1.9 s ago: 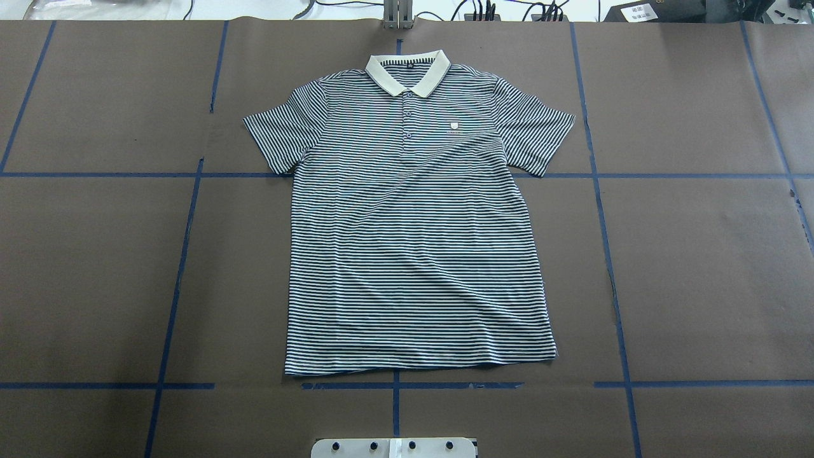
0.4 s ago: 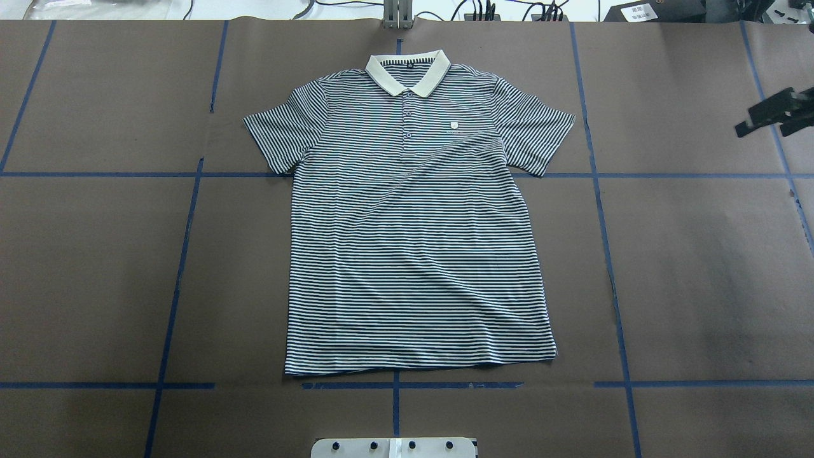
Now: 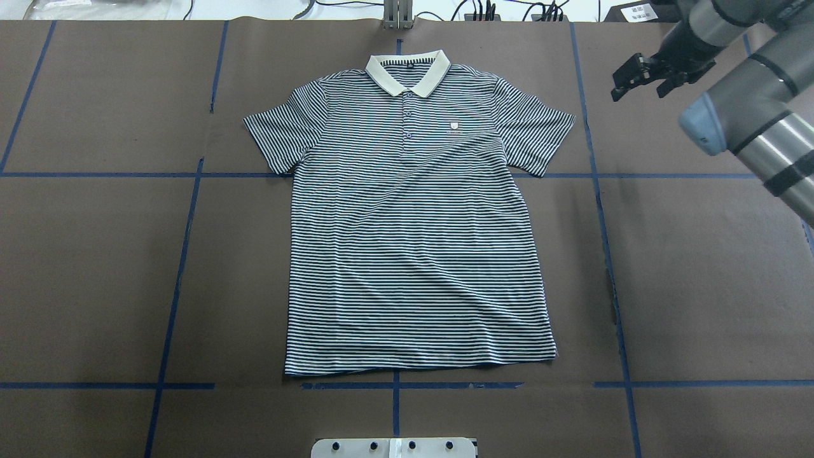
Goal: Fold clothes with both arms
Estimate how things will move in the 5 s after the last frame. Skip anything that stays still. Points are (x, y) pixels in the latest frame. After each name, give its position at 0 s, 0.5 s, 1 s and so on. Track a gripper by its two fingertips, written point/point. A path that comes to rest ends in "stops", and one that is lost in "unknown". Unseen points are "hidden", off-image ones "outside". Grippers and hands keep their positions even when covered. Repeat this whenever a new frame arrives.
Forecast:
robot's left gripper: outside outside outside outside outside outside outside outside outside/(17, 63) (119, 88)/(167, 86) (201, 100)/(244, 96)
robot's right gripper: (614, 98)/(656, 95) (548, 102)/(587, 99) (547, 115)/(586, 111) (554, 120)/(582, 118) (563, 117)/(564, 117) (535, 107)/(535, 107) (461, 88)/(461, 88) (432, 87)/(443, 85) (428, 83)/(470, 79) (464, 85)/(515, 83) (538, 101)/(589, 97)

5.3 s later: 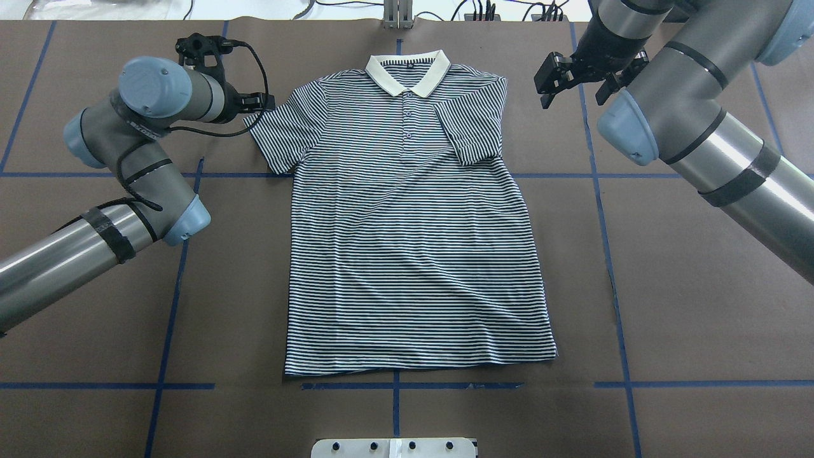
robot's left gripper: (226, 110)/(267, 107) (231, 115)/(269, 113) (233, 117)/(267, 116) (242, 117)/(262, 117) (241, 117)/(261, 117) (241, 118)/(261, 117) (243, 118)/(262, 118) (248, 118)/(263, 118) (272, 111)/(272, 111) (317, 104)/(317, 103) (368, 123)/(369, 122)

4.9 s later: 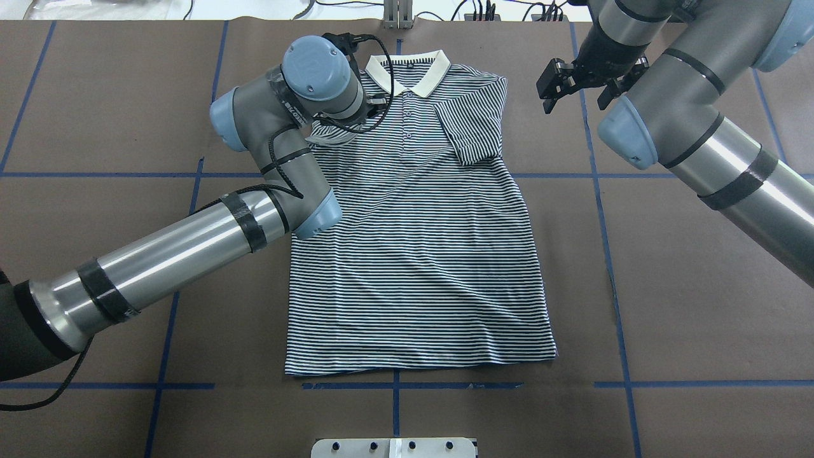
robot's left gripper: (361, 120)/(362, 120) (377, 123)/(378, 122) (370, 121)/(389, 116) (342, 142)/(386, 131) (269, 173)/(320, 169) (232, 190)/(285, 187) (235, 193)/(288, 190) (236, 194)/(290, 191) (236, 194)/(290, 191) (237, 193)/(290, 191) (242, 207)/(295, 204)
robot's right gripper: (547, 110)/(597, 106) (548, 108)/(598, 105) (548, 108)/(598, 105) (543, 117)/(594, 116) (526, 204)/(575, 210) (527, 304)/(575, 311) (523, 340)/(572, 347) (522, 346)/(571, 353) (527, 349)/(558, 354) (542, 351)/(543, 351) (539, 349)/(540, 349)

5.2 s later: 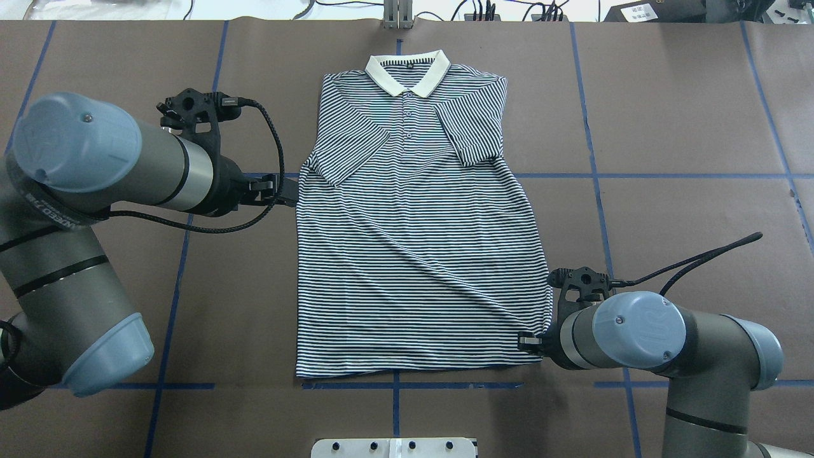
striped polo shirt: (417, 224) (417, 224) (417, 224) (417, 224) (417, 224) (416, 223) (417, 224) (419, 244) (417, 246) (413, 242) (410, 238)
robot's left gripper: (255, 238)/(307, 230) (285, 350)/(333, 333) (281, 371)/(326, 352) (282, 374)/(323, 357) (286, 378)/(323, 364) (302, 374)/(311, 370) (309, 371)/(310, 371) (298, 387)/(299, 386) (279, 454)/(280, 454) (277, 425)/(278, 425) (272, 317)/(273, 317)
robot's right gripper: (538, 347)/(539, 347) (539, 334)/(540, 334) (537, 330)/(538, 330) (536, 328)/(537, 329) (537, 328)/(538, 328) (539, 327)/(540, 327) (540, 327)/(542, 327) (552, 357)/(553, 357) (548, 419)/(549, 420) (525, 372)/(526, 372) (514, 261)/(515, 261)

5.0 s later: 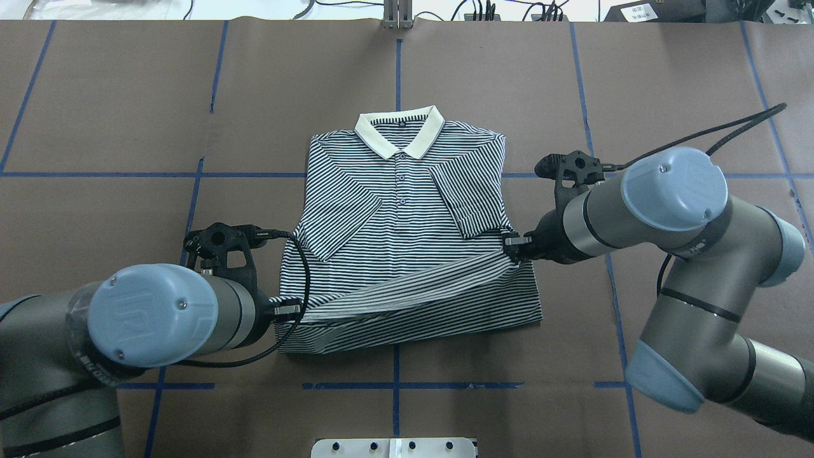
striped polo shirt: (410, 238) (406, 219) (405, 206) (405, 202) stops
robot's left gripper: (272, 314)/(273, 314) (277, 242)/(278, 242) (278, 181)/(279, 181) (282, 158)/(283, 157) (288, 147)/(289, 147) (294, 143)/(295, 143) (279, 144)/(309, 136) (275, 138)/(320, 126) (281, 134)/(328, 121) stops
robot's right gripper: (514, 257)/(515, 257) (512, 190)/(513, 190) (504, 144)/(505, 145) (500, 126)/(501, 126) (496, 122)/(498, 122) (491, 120)/(492, 120) (480, 120)/(507, 124) (488, 148)/(531, 155) (501, 220)/(546, 226) (497, 247)/(542, 252) (497, 254)/(542, 258)

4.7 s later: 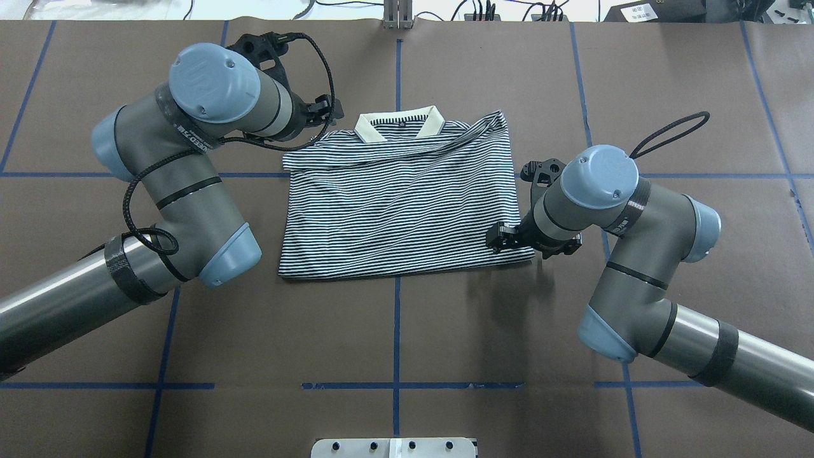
striped polo shirt: (406, 198) (406, 198) (406, 198) (413, 207) (455, 266) (483, 305) stops
robot's left gripper: (285, 135)/(331, 121) (285, 134)/(331, 120) (283, 136)/(329, 121) (283, 136)/(330, 121) (289, 144)/(335, 128) (295, 159)/(341, 144) (312, 240)/(358, 222) (327, 329)/(370, 304) (330, 341)/(370, 317) (327, 332)/(360, 312) (338, 323)/(345, 319)
robot's right gripper: (497, 252)/(542, 256) (498, 255)/(541, 259) (511, 258)/(520, 259) (531, 277)/(533, 277) (563, 373)/(565, 373) (566, 444)/(588, 445) (538, 372)/(592, 381) (546, 284)/(597, 289) (542, 266)/(592, 271) stops

